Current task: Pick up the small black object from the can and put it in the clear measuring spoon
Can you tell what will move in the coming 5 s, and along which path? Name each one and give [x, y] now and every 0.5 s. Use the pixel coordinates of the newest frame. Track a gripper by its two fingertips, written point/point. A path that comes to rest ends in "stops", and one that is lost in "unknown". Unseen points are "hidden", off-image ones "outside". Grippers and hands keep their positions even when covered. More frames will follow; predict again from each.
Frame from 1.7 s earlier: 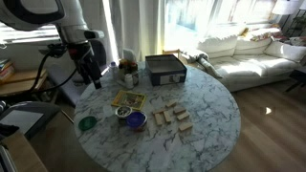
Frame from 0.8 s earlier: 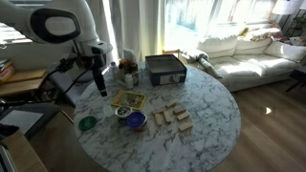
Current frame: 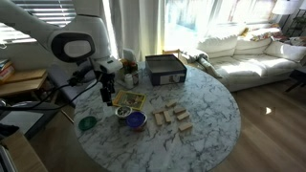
gripper: [111, 105]/[113, 94] [109, 111]/[115, 102] [111, 111]/[117, 105] [118, 111]/[124, 105] [120, 112]/[126, 107] [120, 113]/[125, 109] [120, 113]/[126, 109] [122, 113]/[125, 110] stops

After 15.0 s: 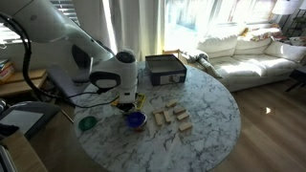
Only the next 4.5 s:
gripper: [126, 111]/[130, 108] [127, 110]/[129, 108] [128, 110]/[130, 108] [127, 103]/[129, 101] [109, 105]/[111, 103] [102, 108]/[103, 105] [107, 108]/[107, 105] [106, 109]/[107, 107] [107, 111]/[108, 103] [109, 107]/[113, 95]

